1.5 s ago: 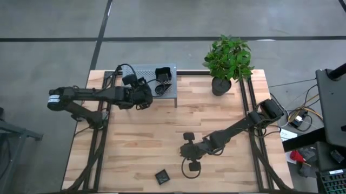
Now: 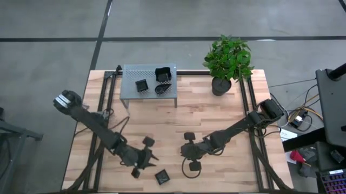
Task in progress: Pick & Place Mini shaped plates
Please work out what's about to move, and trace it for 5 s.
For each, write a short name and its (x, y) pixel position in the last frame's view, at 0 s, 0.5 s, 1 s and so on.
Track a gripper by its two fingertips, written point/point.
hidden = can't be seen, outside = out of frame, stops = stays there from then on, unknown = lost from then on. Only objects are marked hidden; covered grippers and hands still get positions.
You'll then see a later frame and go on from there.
black square mini plate: (162, 177) (162, 177) (162, 177) (159, 162) (153, 137) (147, 113) (144, 94) (143, 84) stops
robot's left gripper: (159, 161)/(157, 166) (163, 181)/(161, 185) (161, 184)/(159, 187) (161, 179)/(160, 180) (161, 164)/(161, 164) (151, 128)/(151, 128) (145, 91)/(145, 91) (144, 86)/(144, 86) (143, 88)/(143, 88) (143, 86)/(144, 88) (149, 104)/(149, 106)

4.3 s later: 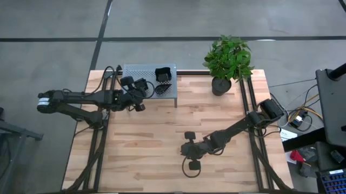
robot's left gripper: (143, 87)/(143, 87) (143, 90)/(145, 94) (154, 124)/(154, 124) (141, 124)/(141, 124) (130, 124)/(130, 124) (129, 118)/(129, 118) (133, 119)/(133, 119) stops
robot's right gripper: (181, 154)/(181, 152) (181, 154)/(181, 152) (181, 150)/(181, 150) (192, 146)/(192, 146) (206, 139)/(206, 139) (214, 144)/(214, 144) stops

